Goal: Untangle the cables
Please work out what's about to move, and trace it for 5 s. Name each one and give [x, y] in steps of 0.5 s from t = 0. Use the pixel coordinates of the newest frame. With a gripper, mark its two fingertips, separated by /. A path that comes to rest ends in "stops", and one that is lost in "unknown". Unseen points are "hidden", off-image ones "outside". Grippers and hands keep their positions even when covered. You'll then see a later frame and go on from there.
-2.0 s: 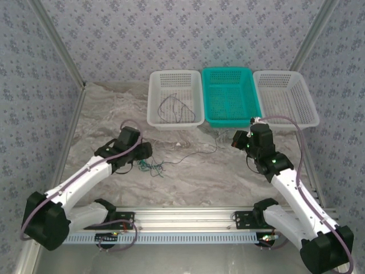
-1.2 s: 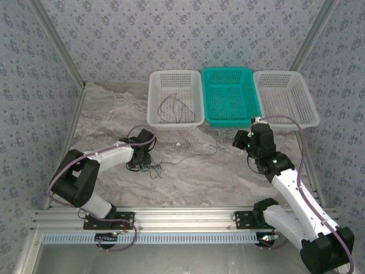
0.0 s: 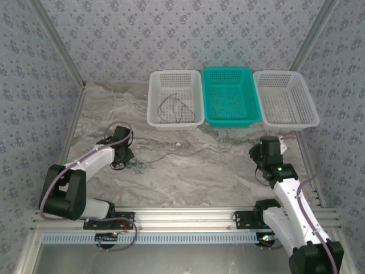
dark purple cable: [196, 153] [188, 152] [190, 152] [191, 152] [191, 147] [211, 142] [208, 105] [197, 61] [188, 41] [180, 39] [173, 36]
dark purple cable: [133, 165] [137, 163] [140, 161] [141, 160] [133, 157] [127, 159] [132, 162] [140, 163] [143, 164] stops
green cable: [133, 167] [137, 164] [140, 162] [141, 162] [133, 158] [127, 161] [132, 163] [140, 164] [144, 165] stops
white cable: [133, 162] [137, 159] [140, 154] [141, 152] [133, 152] [127, 157] [132, 159] [139, 160] [143, 161] stops
robot's left gripper: [121, 159]/[123, 158] [128, 153]/[130, 152] [131, 148]/[133, 148] [133, 143]/[135, 143] [121, 147]/[123, 147] [112, 152]/[114, 151] [126, 154]/[132, 152] [124, 147]/[143, 142] [131, 147]/[149, 145] stops
robot's right gripper: [256, 149]/[260, 154] [212, 135]/[229, 134] [177, 158]/[182, 143] [173, 154]/[173, 150] [180, 147]/[180, 146] [218, 131]/[218, 130] [236, 110]/[236, 109] [236, 29]/[236, 29] [190, 20]/[190, 20] [180, 62]/[181, 62] [185, 7]/[185, 7]

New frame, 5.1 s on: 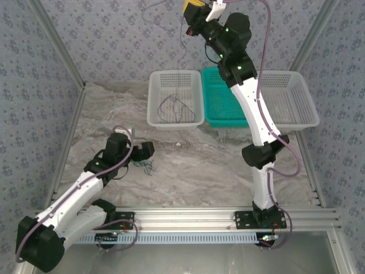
dark purple cable: [171, 35] [176, 105] [172, 104] [175, 105] stops
dark purple cable: [144, 164] [144, 164] [144, 164] [144, 164] [145, 163] [148, 161] [152, 160] stops
green cable: [145, 165] [145, 165] [145, 165] [145, 165] [145, 163] [148, 161] [151, 160] [153, 162] [153, 159] stops
white cable: [144, 162] [144, 162] [144, 162] [144, 162] [145, 161] [149, 161] [153, 160] [156, 163] [155, 160] stops
robot's left gripper: [133, 148]/[151, 145] [133, 147]/[151, 144] [130, 147]/[149, 143] [124, 150]/[141, 143] [133, 153]/[137, 151] [139, 152]/[139, 152] [132, 154]/[132, 154] [124, 152]/[124, 152] stops
robot's right gripper: [186, 1]/[186, 1] [173, 63]/[173, 63] [170, 99]/[182, 97] [180, 104]/[196, 99] [164, 162]/[177, 155] [156, 162]/[163, 159] [169, 159]/[169, 159] [187, 155]/[188, 155] [184, 160]/[188, 159] [172, 154]/[177, 151] [149, 157]/[156, 153]

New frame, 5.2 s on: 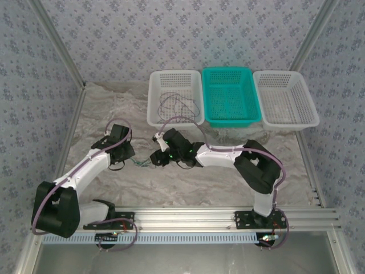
dark purple cable: [153, 159] [154, 156] [157, 154] [171, 150] [188, 148] [191, 151] [204, 156] [201, 158] [196, 160] [193, 159] [194, 156]
green cable: [151, 159] [149, 158] [151, 155] [148, 151] [151, 147] [150, 151] [147, 156] [149, 158] stops
white cable: [153, 160] [153, 158] [153, 151] [155, 147] [159, 145] [160, 147] [156, 154] stops
robot's left gripper: [125, 153]/[126, 153] [124, 153]/[125, 153] [123, 153]/[124, 153] [119, 154]/[120, 153] [119, 149]/[120, 148] [117, 154]/[118, 154] [112, 158]/[113, 158] [115, 154]/[116, 153] [117, 152]/[118, 152] [121, 152]/[121, 152] [121, 152]/[121, 152]
robot's right gripper: [151, 158]/[155, 156] [162, 153]/[162, 152] [171, 150]/[172, 150] [211, 138]/[211, 138] [249, 141]/[250, 141] [253, 145]/[253, 145] [269, 151]/[269, 151] [246, 152]/[249, 155] [212, 142]/[229, 139] [177, 162]/[180, 150] [170, 158]/[170, 158]

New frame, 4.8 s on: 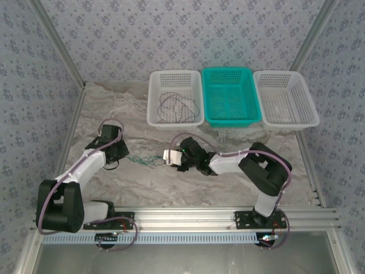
dark purple cable: [193, 159] [195, 152] [207, 150] [231, 149] [205, 157] [202, 161] [205, 162] [207, 158] [209, 154] [211, 148] [205, 150]
green cable: [150, 160] [153, 152] [174, 147] [216, 152] [170, 158] [164, 167] [168, 174] [171, 174] [172, 181] [192, 165] [172, 156]
white cable: [156, 158] [157, 150] [177, 143] [221, 141] [184, 151] [180, 160] [183, 166] [187, 165] [186, 165] [189, 152] [168, 147]
robot's left gripper: [121, 152]/[121, 152] [115, 156]/[116, 156] [120, 150]/[120, 149] [109, 156]/[110, 156] [127, 140]/[134, 138] [149, 152]/[159, 152] [179, 153]/[186, 153] [184, 165]/[191, 166] [181, 169]/[183, 169] [171, 155]/[171, 155] [140, 155]/[141, 155]
robot's right gripper: [171, 160]/[171, 156] [174, 152]/[174, 152] [211, 138]/[211, 138] [235, 138]/[235, 138] [193, 145]/[194, 145] [187, 158]/[187, 158] [193, 166]/[194, 166] [201, 164]/[201, 164] [209, 159]/[210, 159] [224, 157]/[225, 157] [242, 152]/[242, 152]

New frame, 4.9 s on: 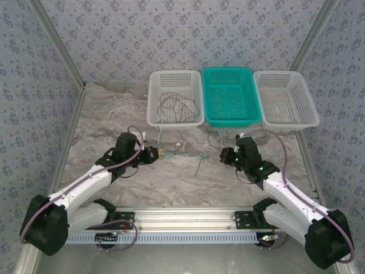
dark purple cable: [209, 148] [190, 158] [197, 160] [201, 159] [206, 159] [204, 158] [201, 156] [200, 155] [201, 157] [201, 158] [195, 156]
green cable: [178, 154] [149, 163] [167, 164] [168, 160] [176, 157] [173, 157] [167, 154] [166, 154] [169, 156] [171, 157] [163, 152]
white cable: [172, 146] [153, 155] [160, 153] [159, 148] [164, 147] [165, 148] [166, 147] [168, 148] [170, 148] [170, 148] [165, 146]
robot's left gripper: [157, 153]/[157, 153] [127, 164]/[128, 164] [147, 157]/[147, 157] [140, 152]/[147, 151] [146, 148]/[149, 146] [157, 148]/[162, 147] [155, 145]/[155, 145] [153, 146]/[153, 146] [156, 147]/[156, 147] stops
robot's right gripper: [225, 152]/[225, 152] [241, 152]/[242, 152] [167, 162]/[175, 151] [164, 156]/[164, 156] [171, 153]/[171, 152] [167, 153]/[167, 152] [166, 155]/[171, 150] [192, 150]/[194, 149] [188, 150]/[190, 149] [166, 140]/[170, 137] [161, 139]/[161, 139]

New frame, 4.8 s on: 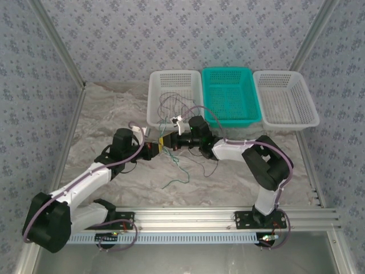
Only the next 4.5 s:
dark purple cable: [201, 158] [185, 153] [176, 158] [179, 163] [180, 165] stops
green cable: [172, 158] [151, 143] [142, 147] [149, 151] [149, 152] [149, 152] [149, 153] [148, 153] [147, 154] [145, 154]
white cable: [170, 149] [157, 141] [144, 143] [152, 145] [154, 145] [155, 146] [155, 146] [153, 145] [151, 144] [149, 143]
robot's left gripper: [160, 147]/[161, 147] [139, 140]/[139, 140] [129, 144]/[130, 144] [142, 146]/[143, 146] [144, 147]/[144, 147] [144, 147]/[144, 147] [144, 147]/[144, 147] [144, 147]/[144, 147] [143, 147]/[144, 147] [126, 149]/[127, 149]
robot's right gripper: [160, 140]/[160, 140] [183, 134]/[183, 134] [191, 143]/[195, 142] [163, 155]/[166, 153] [160, 158]/[163, 155] [158, 159]/[160, 156] [160, 159]/[161, 157] [157, 159]/[158, 157] [158, 159]/[158, 159] [173, 151]/[173, 151]

